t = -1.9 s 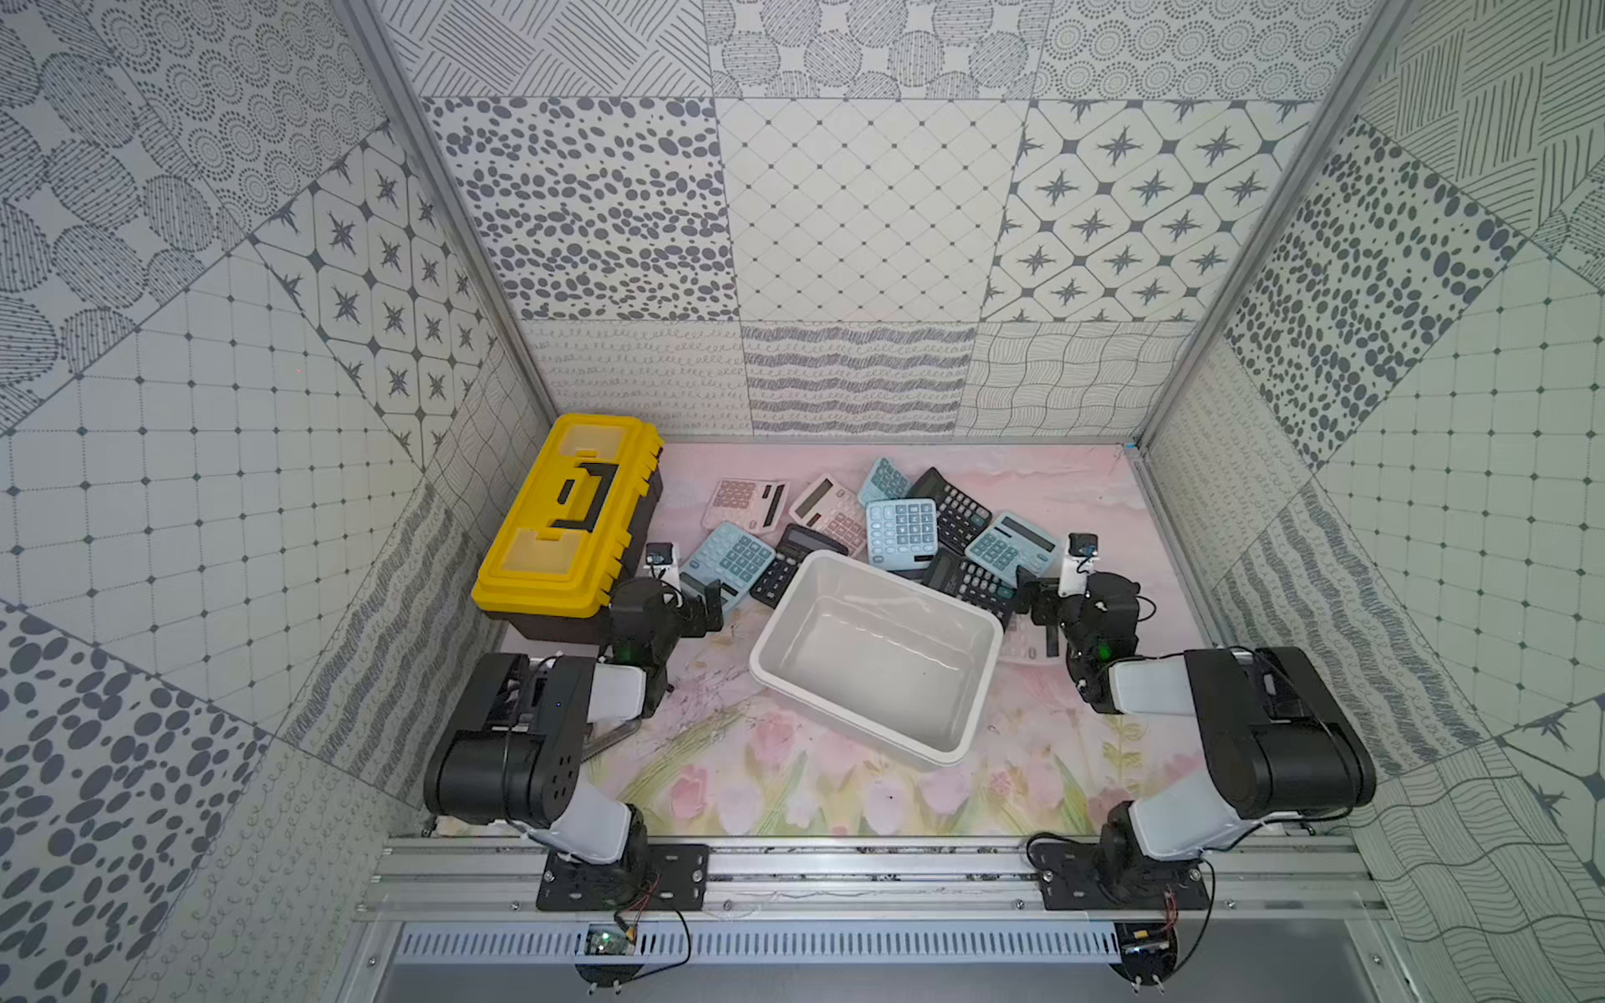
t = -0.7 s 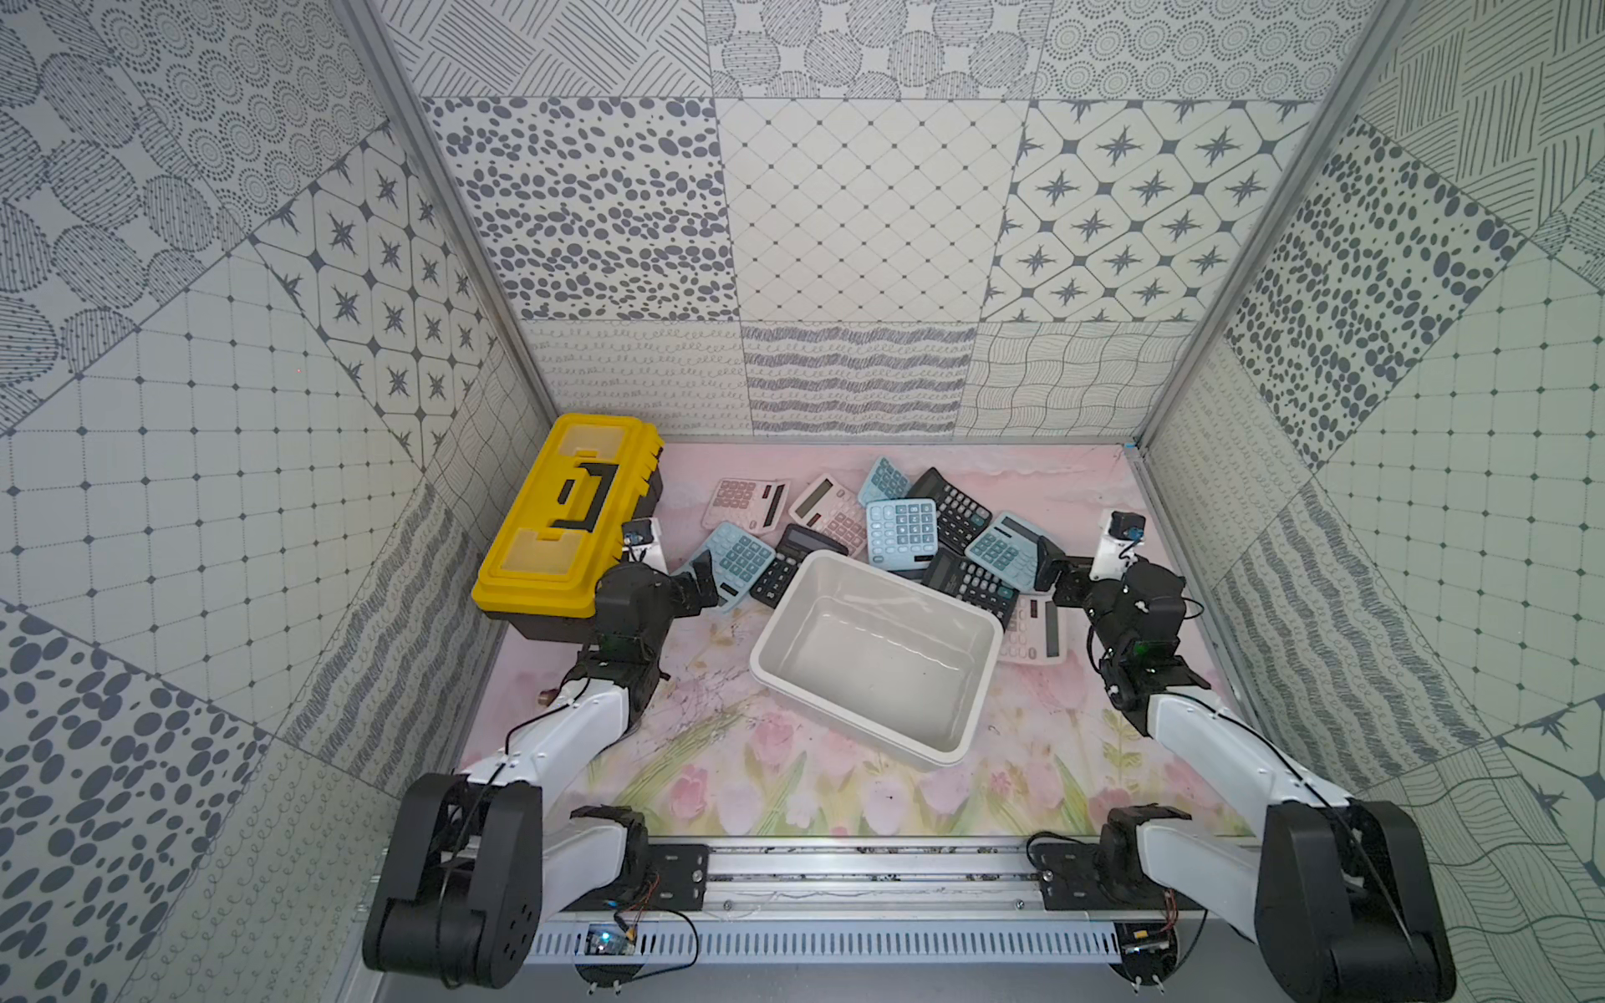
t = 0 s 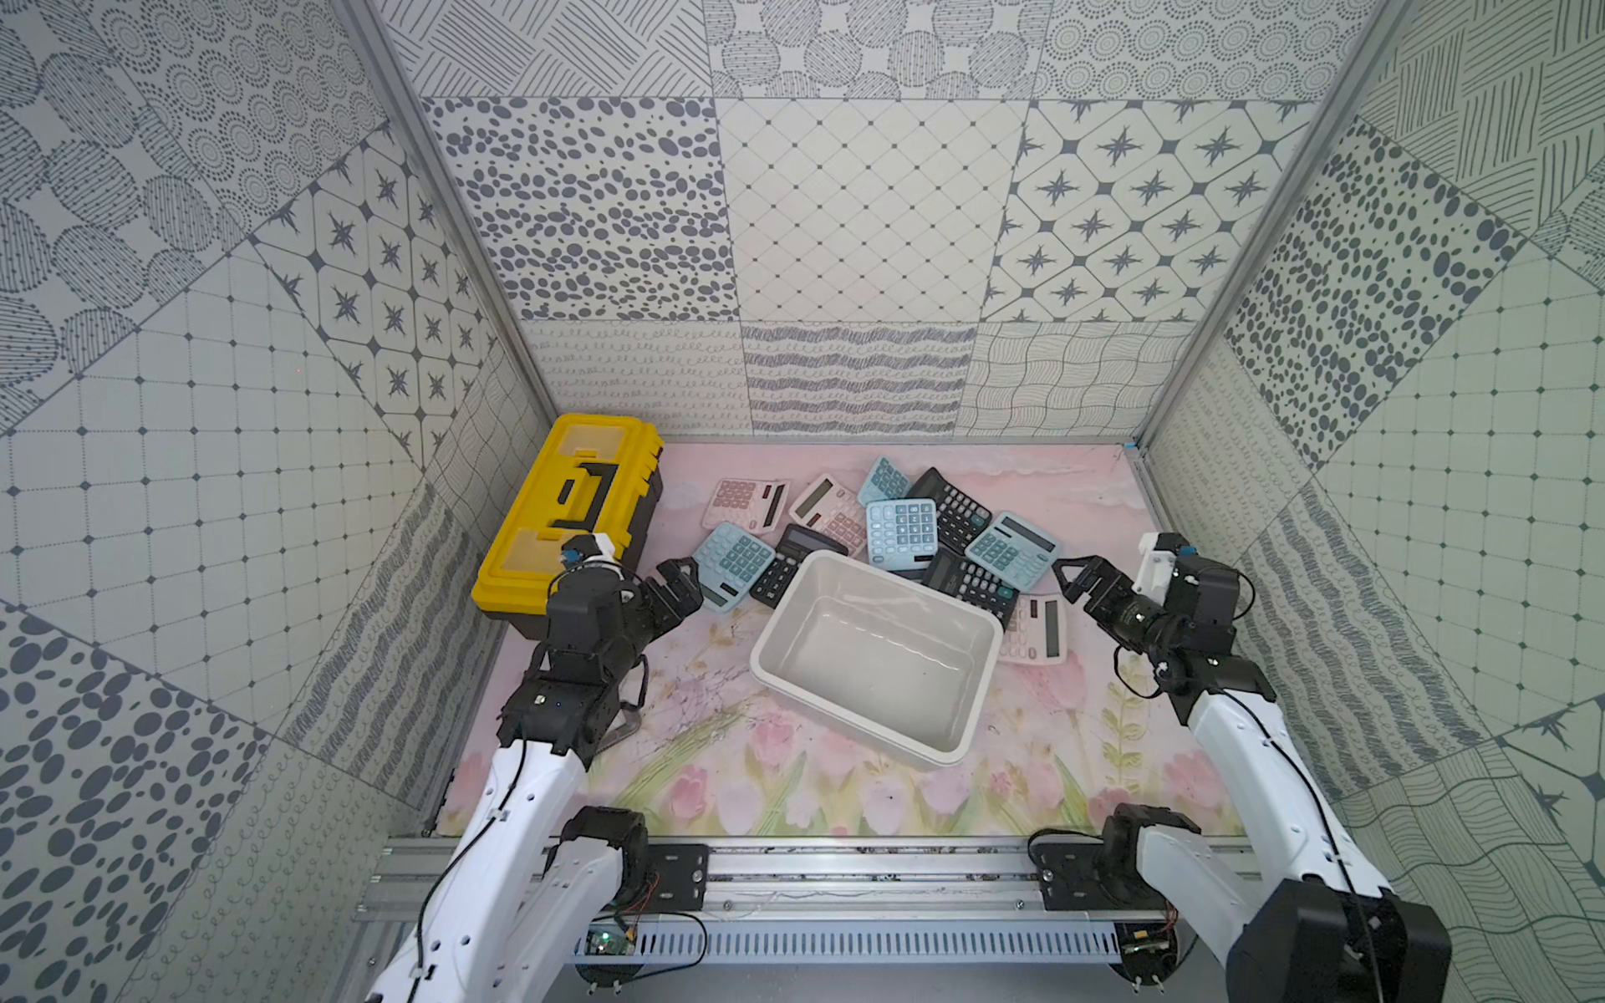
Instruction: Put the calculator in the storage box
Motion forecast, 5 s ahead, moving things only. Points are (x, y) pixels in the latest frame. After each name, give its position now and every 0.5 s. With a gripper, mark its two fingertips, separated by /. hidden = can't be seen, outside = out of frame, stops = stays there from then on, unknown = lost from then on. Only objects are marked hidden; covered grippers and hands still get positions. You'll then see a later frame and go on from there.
robot's left gripper: (639, 597)/(691, 563) (701, 665)/(736, 616) (774, 699)/(811, 649) (798, 649)/(833, 598) (798, 615)/(832, 565) (772, 611)/(806, 562) (739, 636)/(781, 593) (737, 649)/(780, 607) stops
robot's right gripper: (1056, 564)/(1093, 597) (1010, 587)/(1033, 616) (957, 611)/(985, 630) (930, 632)/(960, 643) (911, 650)/(943, 659) (1008, 586)/(1044, 616) (1049, 614)/(1075, 645) (1045, 632)/(1059, 649) (1051, 631)/(1055, 636) (1055, 641)/(1059, 647) (1041, 647)/(1051, 662)

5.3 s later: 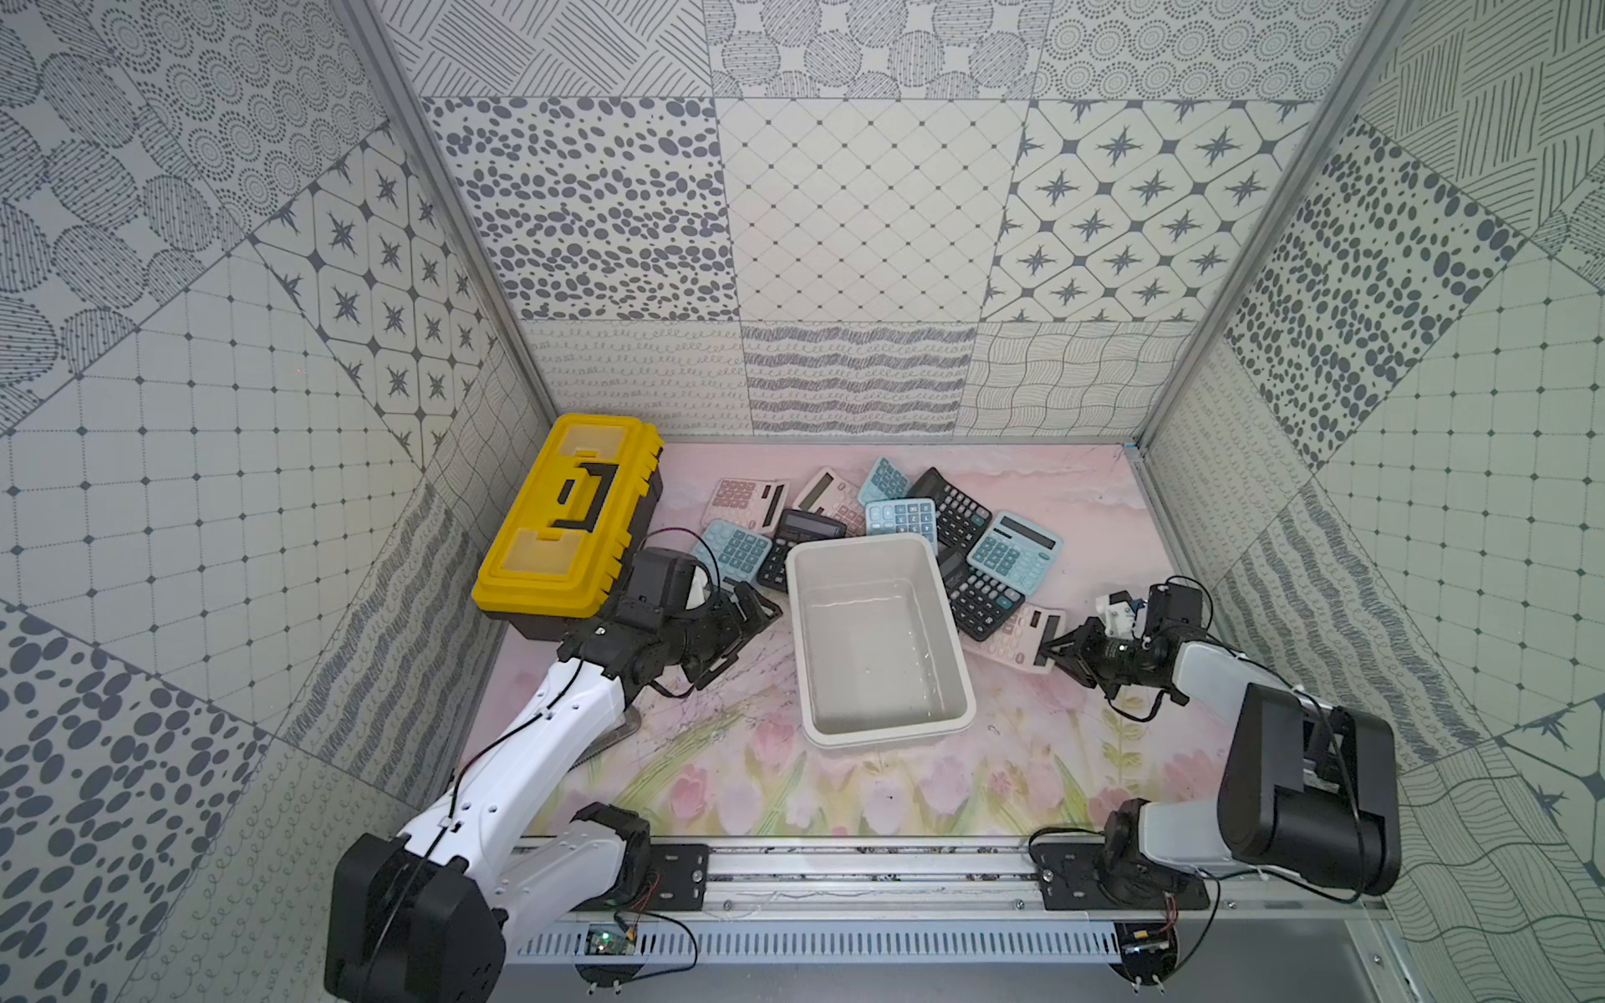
pink calculator: (1013, 632) (1021, 629) (1044, 606) (1014, 555) (902, 580) (865, 607) (849, 623) (848, 624) (857, 627) stops
robot's left gripper: (736, 654)/(779, 612) (735, 654)/(778, 611) (734, 651)/(778, 610) (733, 649)/(777, 608) (733, 647)/(776, 606) (731, 647)/(775, 606) (730, 648)/(774, 608) (731, 649)/(775, 609) (731, 650)/(775, 610) (730, 649)/(775, 610) (701, 619)/(742, 575)
robot's right gripper: (1042, 648)/(1047, 655) (1052, 645)/(1056, 651) (1086, 624)/(1091, 630) (1044, 571)/(1050, 575) (938, 581)/(945, 582) (889, 610)/(896, 610) (875, 620)/(883, 620) (877, 618)/(890, 618) (878, 608)/(897, 608) (882, 587)/(902, 587) (888, 578)/(943, 577)

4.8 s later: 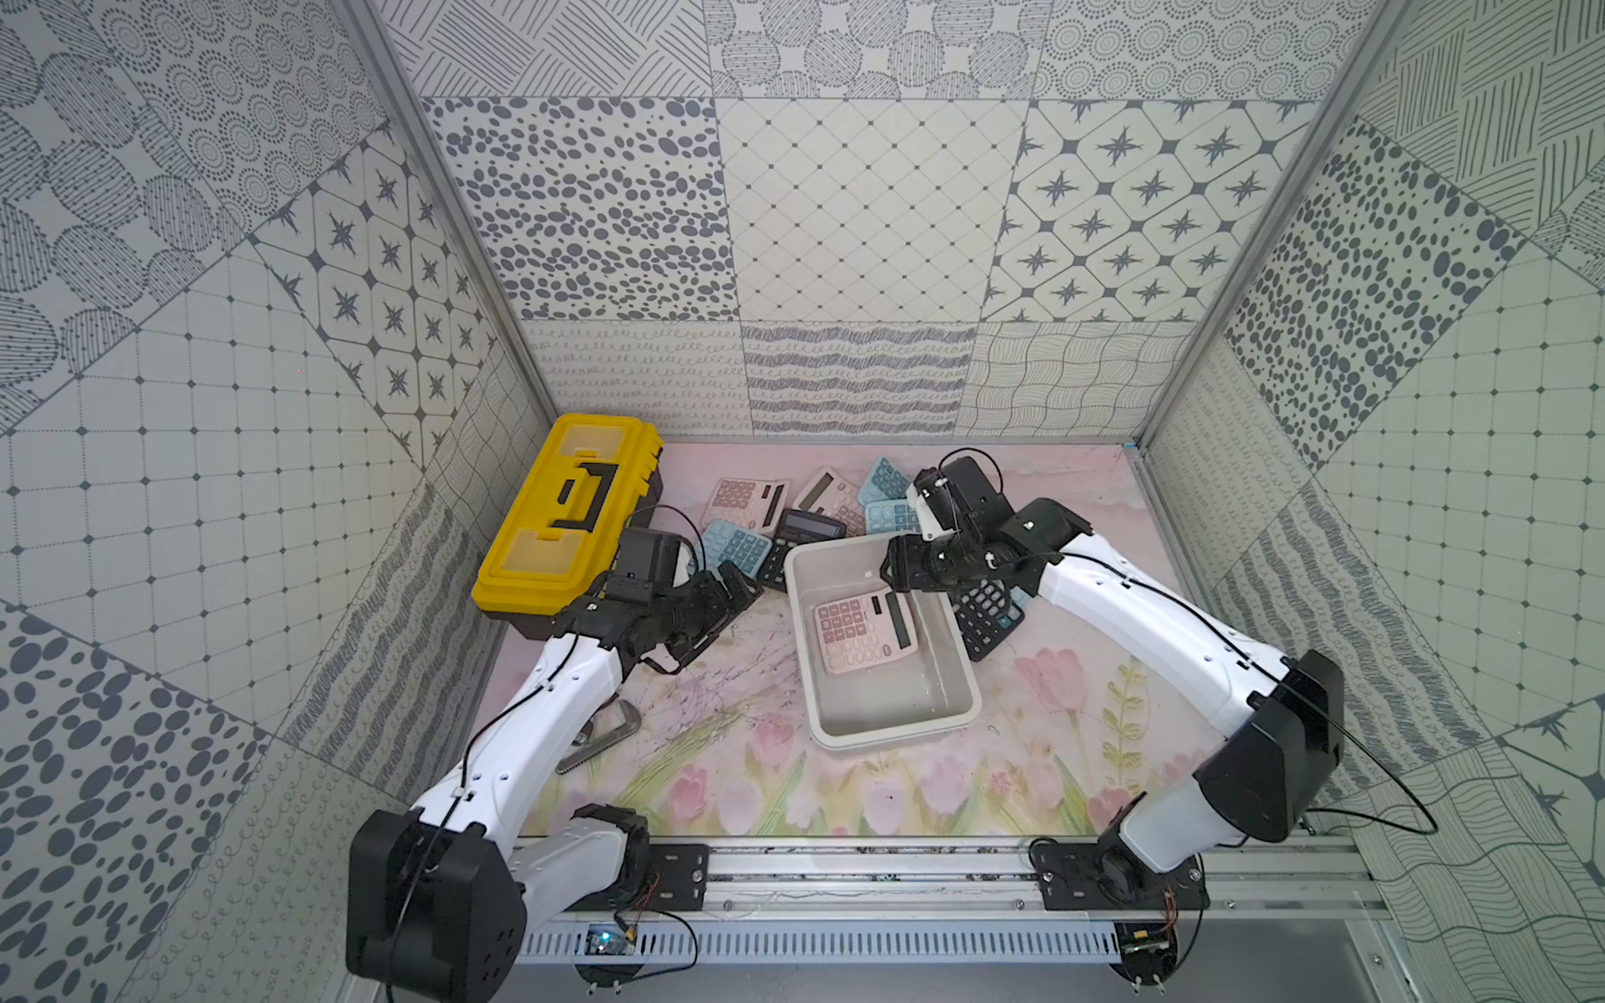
light blue calculator: (722, 559) (722, 559) (722, 559) (726, 553) (726, 553) (732, 544) (745, 526) (757, 509) (798, 514) (842, 518) (891, 521)
robot's left gripper: (716, 632)/(759, 590) (695, 623)/(730, 581) (706, 631)/(726, 600) (723, 609)/(730, 594) (720, 593)/(722, 587) (707, 579)/(710, 574) (695, 541)/(698, 536) (736, 557)/(738, 552) (787, 567)/(788, 561) (802, 570)/(804, 564) (792, 567)/(818, 515)
robot's right gripper: (882, 573)/(922, 573) (900, 590)/(958, 589) (904, 594)/(962, 594) (912, 595)/(970, 596) (913, 597)/(970, 598) (915, 598)/(973, 600) (898, 595)/(950, 597) (857, 550)/(887, 564) (845, 515)/(860, 527) (843, 521)/(847, 525) (904, 521)/(908, 526)

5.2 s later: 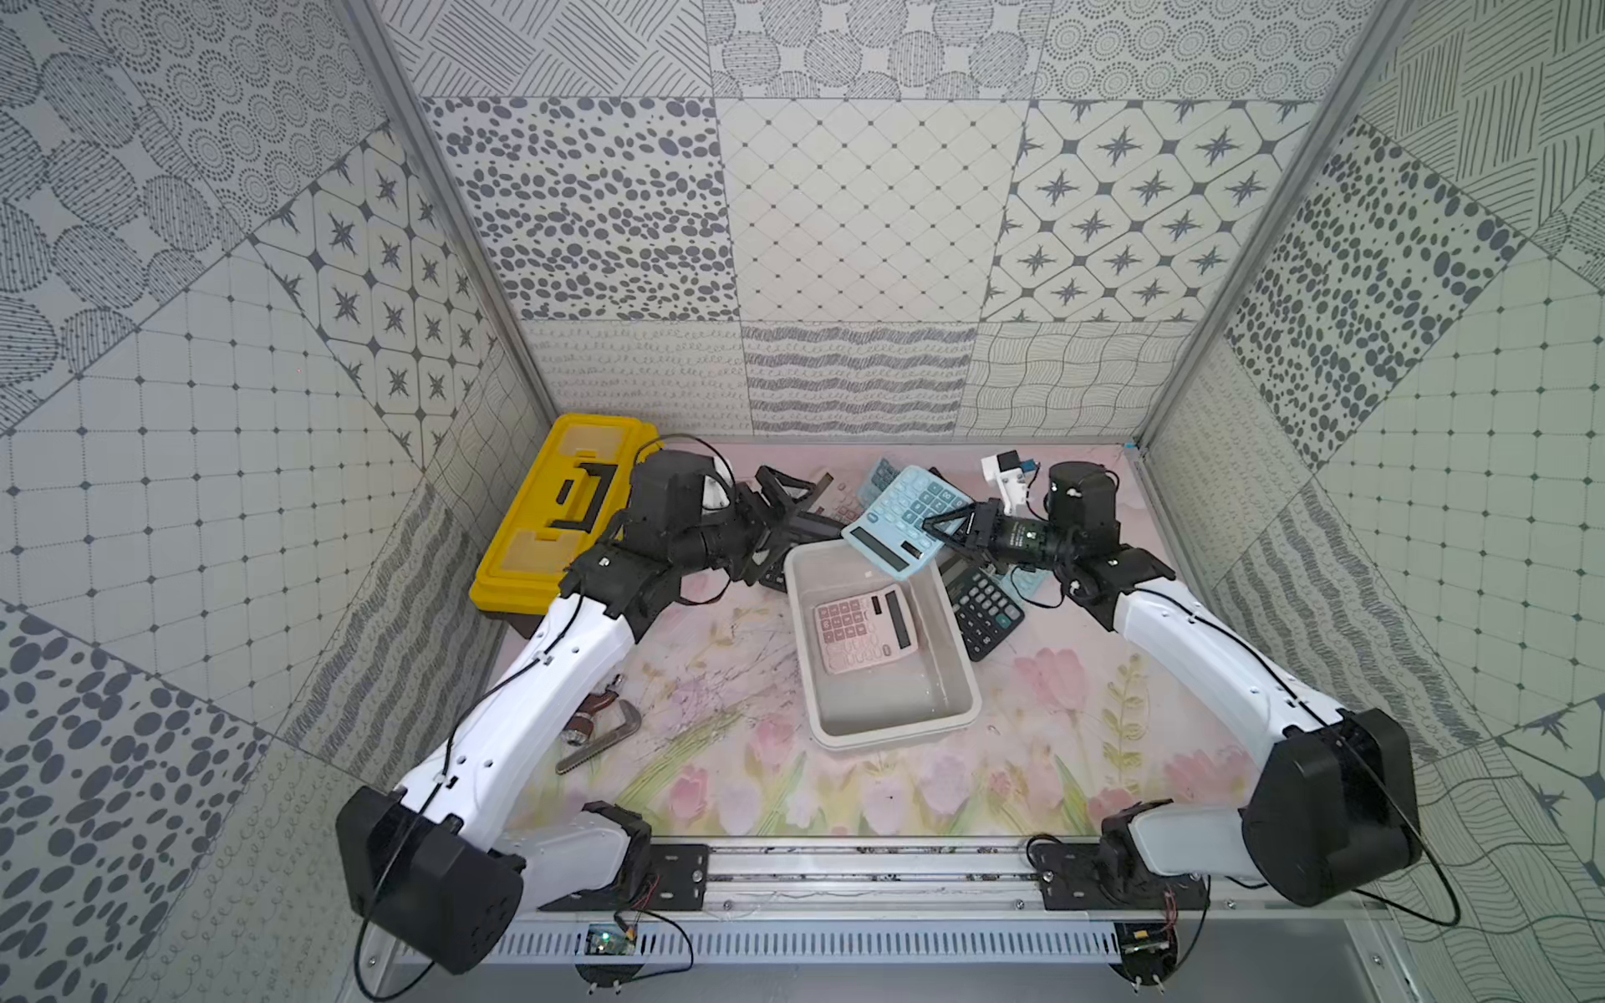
light blue calculator: (908, 522) (893, 553) (878, 564) (870, 570) (877, 565) (871, 550) (849, 535) (838, 520) (847, 521) (878, 532) (899, 579)
robot's left gripper: (787, 540)/(817, 489) (819, 531)/(842, 499) (852, 546)/(865, 524) (865, 540)/(868, 532) (868, 532)/(870, 526) (850, 527)/(853, 520) (814, 520)/(817, 513) (802, 504)/(805, 498) (799, 505)/(803, 499) (792, 501)/(820, 462) (756, 530)/(793, 490)
robot's right gripper: (924, 525)/(928, 530) (916, 557)/(919, 562) (889, 569)/(891, 573) (892, 568)/(892, 573) (899, 556)/(900, 573) (917, 544)/(923, 572) (897, 548)/(904, 581) (879, 546)/(881, 566) (866, 555)/(867, 559) (917, 554)/(919, 559) (940, 604)/(944, 607)

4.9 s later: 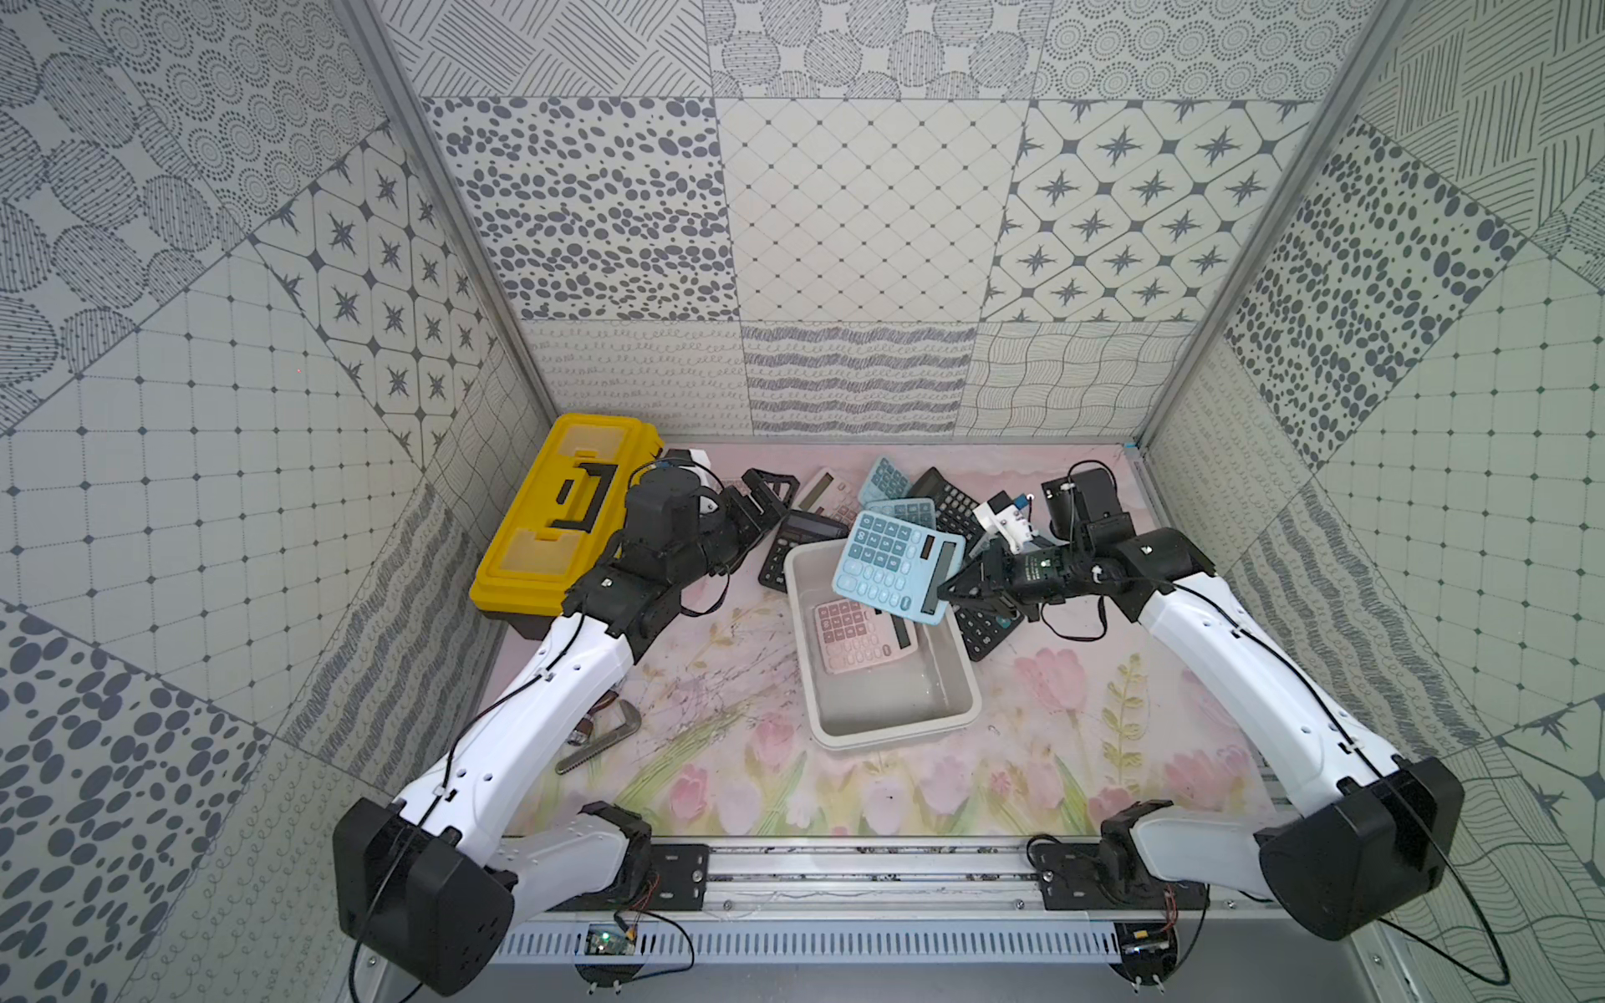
white plastic storage box: (880, 639) (880, 639) (880, 639) (883, 644) (883, 644) (883, 644) (882, 644) (880, 644) (852, 646) (830, 647) (830, 647)
pink calculator: (865, 629) (865, 629) (865, 629) (865, 632) (865, 632) (865, 632) (865, 632) (865, 632) (846, 632) (830, 632) (830, 632)
light blue calculator: (898, 567) (905, 662) (888, 687) (883, 692) (883, 699) (888, 697) (887, 698) (885, 700) (859, 700) (838, 700) (838, 700)
robot's left gripper: (759, 524)/(795, 483) (754, 563)/(795, 524) (749, 576)/(790, 536) (745, 576)/(785, 537) (748, 577)/(787, 538) (754, 580)/(794, 542) (766, 617)/(811, 583) (779, 630)/(826, 598) (751, 621)/(802, 589) (771, 563)/(825, 541) (870, 524)/(924, 521)
robot's right gripper: (939, 595)/(943, 598) (946, 670)/(953, 671) (924, 691)/(932, 691) (925, 697)/(932, 696) (925, 692)/(944, 689) (892, 643)/(951, 633) (925, 618)/(983, 622) (892, 640)/(941, 651) (856, 639)/(901, 653) (945, 585)/(983, 612) (1000, 613)/(1030, 647)

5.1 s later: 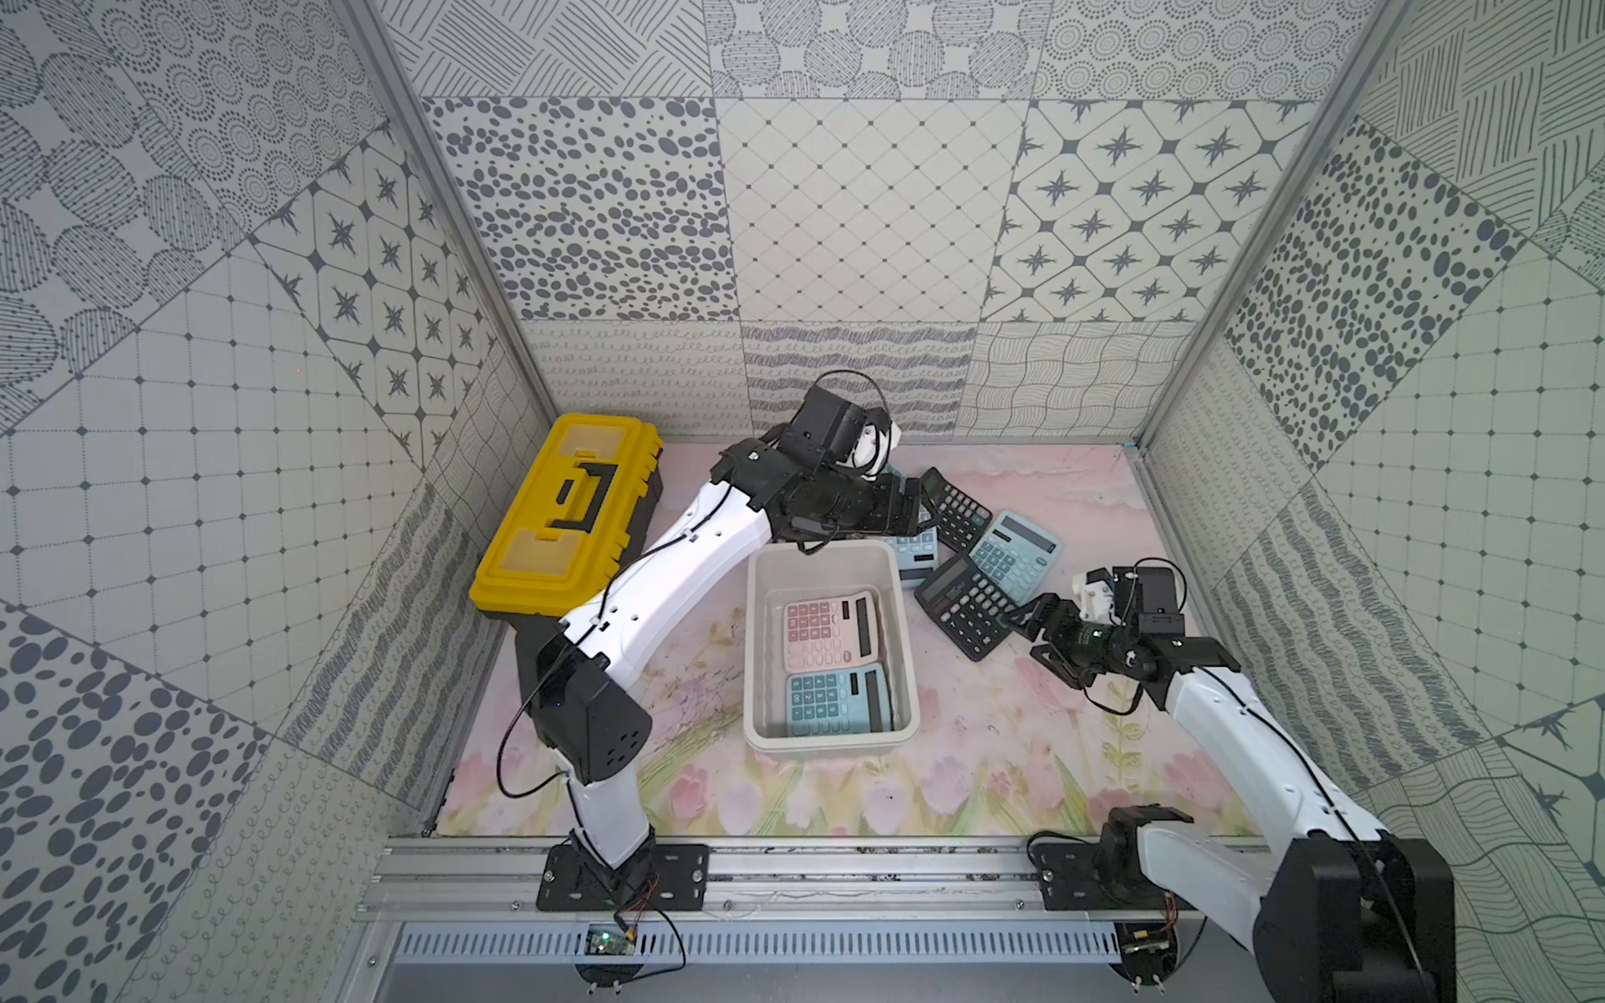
black calculator: (971, 607) (971, 607) (969, 605) (960, 601) (952, 594) (958, 590) (977, 565) (942, 548) (881, 567) (834, 598) (820, 614)
robot's left gripper: (886, 520)/(940, 520) (938, 518)/(976, 524) (939, 543)/(975, 550) (938, 565)/(970, 570) (942, 578)/(972, 581) (953, 564)/(984, 565) (938, 514)/(994, 513) (846, 537)/(907, 539) (729, 570)/(788, 553) (707, 597)/(761, 569) (707, 600)/(760, 571)
robot's right gripper: (1004, 619)/(1032, 651) (997, 627)/(1018, 655) (988, 619)/(1003, 646) (979, 607)/(990, 629) (977, 607)/(982, 620) (981, 603)/(983, 609) (1005, 578)/(1007, 584) (982, 545)/(984, 550) (908, 566)/(912, 571) (860, 585)/(866, 589) (836, 600)/(843, 604)

